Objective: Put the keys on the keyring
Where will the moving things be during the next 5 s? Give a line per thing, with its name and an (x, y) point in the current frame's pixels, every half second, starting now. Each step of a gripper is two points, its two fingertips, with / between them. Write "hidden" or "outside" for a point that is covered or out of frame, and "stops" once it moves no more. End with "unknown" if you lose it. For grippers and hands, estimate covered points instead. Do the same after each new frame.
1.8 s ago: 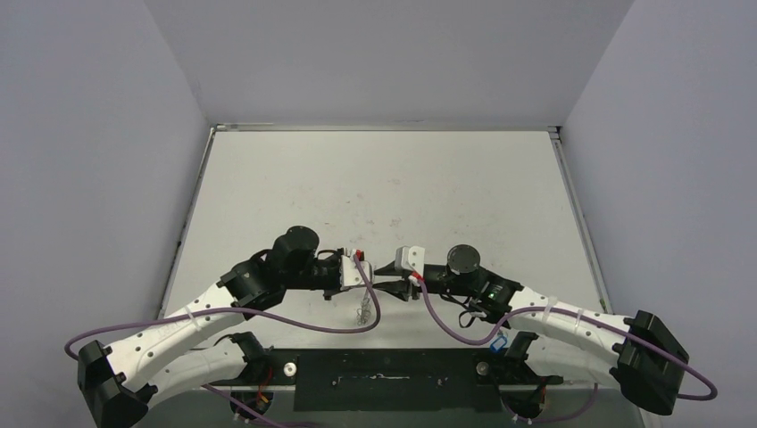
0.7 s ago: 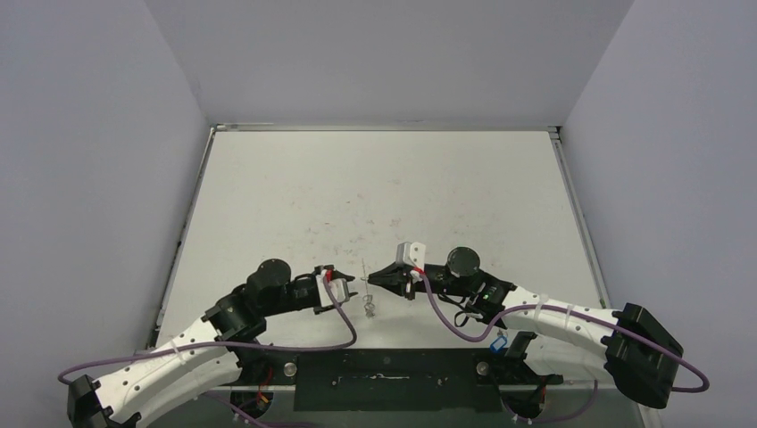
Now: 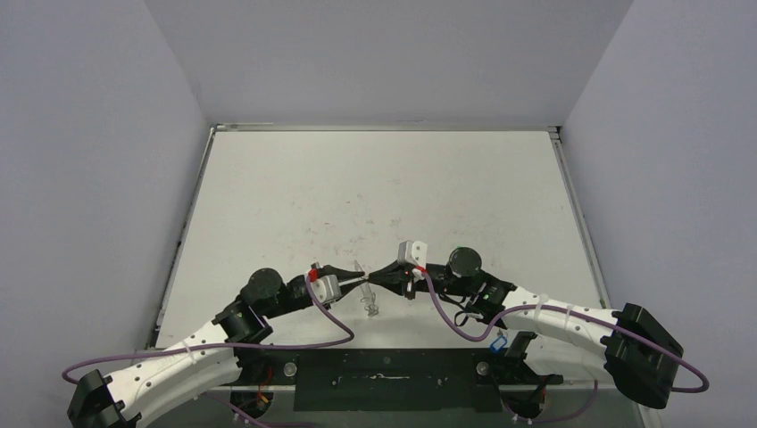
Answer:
large metal keyring disc: (365, 290) (369, 292) (363, 291) (368, 290) (370, 289) (369, 289) (359, 293) (346, 298) (338, 297) (332, 301) (330, 307)
robot's left gripper: (365, 273)/(367, 279) (365, 277)/(366, 280) (362, 279)/(363, 281) (366, 279)/(367, 281) (370, 275)/(371, 278) (374, 272)/(375, 274) (368, 275)/(369, 277) (360, 281)/(361, 283) (347, 277)/(348, 280) (336, 281)/(337, 283) (356, 284)/(357, 287)
robot's right gripper: (367, 279)/(367, 277) (367, 287)/(369, 270) (377, 290)/(390, 249) (388, 268)/(413, 242) (407, 259)/(439, 243) (427, 253)/(463, 248) (427, 247)/(464, 243) (428, 240)/(460, 242) (438, 235)/(469, 239) (438, 237)/(469, 241) (447, 243)/(478, 246)

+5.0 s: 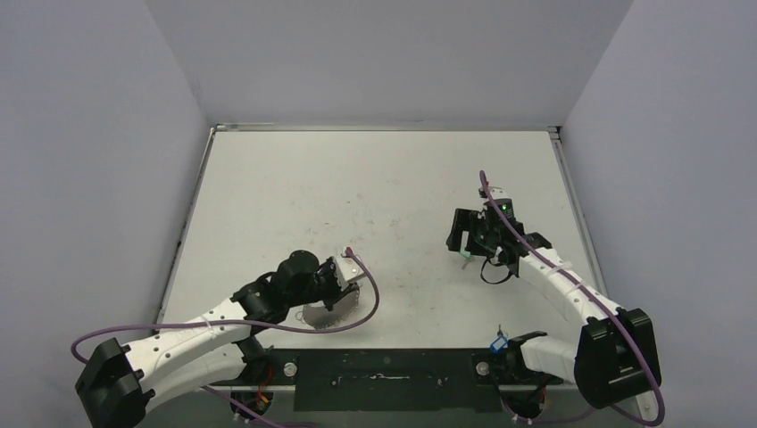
key with green tag: (465, 254) (465, 254) (465, 254) (464, 252) (451, 253) (446, 254) (446, 254) (448, 255) (447, 255) (443, 256) (439, 258)
robot's right gripper: (449, 242)/(478, 245) (461, 249)/(481, 251) (464, 252)/(486, 254) (468, 259)/(480, 260) (451, 262)/(456, 262) (444, 252)/(456, 251) (447, 252)/(453, 252) (445, 251)/(456, 251) (447, 253)/(454, 252) (432, 256)/(435, 256) (428, 254)/(444, 250)

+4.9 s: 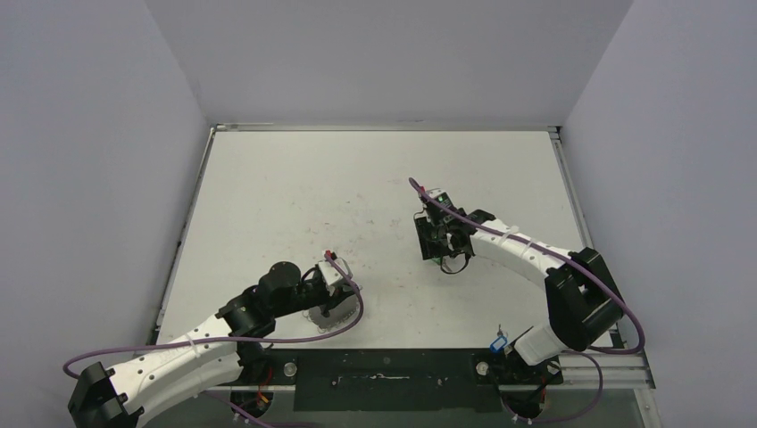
key with green tag: (439, 258) (441, 261) (441, 260) (422, 260) (412, 273) (412, 279) (412, 279) (412, 279) (414, 282) (416, 287) (398, 291)
robot's right gripper: (425, 254)/(439, 251) (432, 256)/(447, 253) (439, 256)/(441, 256) (427, 254)/(429, 254) (411, 255)/(412, 254) (409, 257)/(412, 255) (412, 275)/(425, 267) (413, 284)/(422, 280) (416, 283)/(418, 282) (412, 278)/(414, 277) (394, 281)/(395, 280)

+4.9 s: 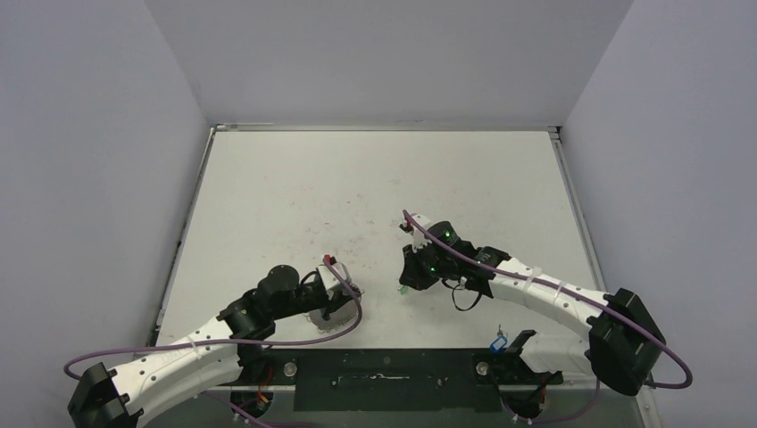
large metal keyring disc: (334, 307) (336, 307) (338, 307) (338, 307) (339, 307) (340, 306) (344, 304) (348, 303) (351, 305) (353, 305) (358, 306)
key with green tag: (403, 290) (382, 297) (369, 299) (366, 300) (367, 298) (368, 297) (368, 297) (369, 300) (370, 303) (373, 305) (379, 308)
robot's right gripper: (400, 281)/(402, 280) (375, 289)/(376, 288) (367, 292)/(368, 290) (365, 290)/(366, 289) (367, 285)/(368, 283) (367, 284)/(372, 278) (371, 289)/(388, 267) (374, 302)/(380, 280) (367, 299)/(368, 292) (367, 298)/(368, 296) (375, 302)/(376, 299)

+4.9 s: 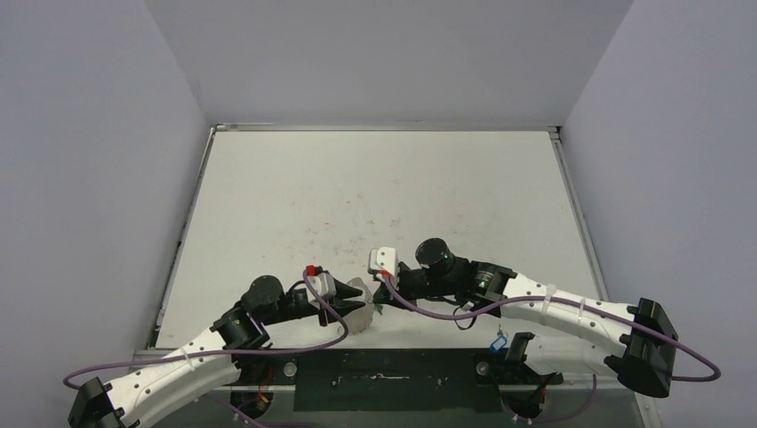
robot's left gripper: (363, 292)/(365, 302) (368, 296)/(369, 306) (373, 300)/(374, 310) (375, 304)/(375, 308) (376, 304)/(376, 307) (374, 300)/(374, 303) stops
robot's right gripper: (373, 300)/(373, 297) (376, 308)/(377, 305) (376, 307)/(376, 304) (376, 307)/(376, 305) (376, 307)/(376, 304) (380, 310)/(384, 279) (380, 311)/(382, 289) (373, 304)/(373, 299) stops

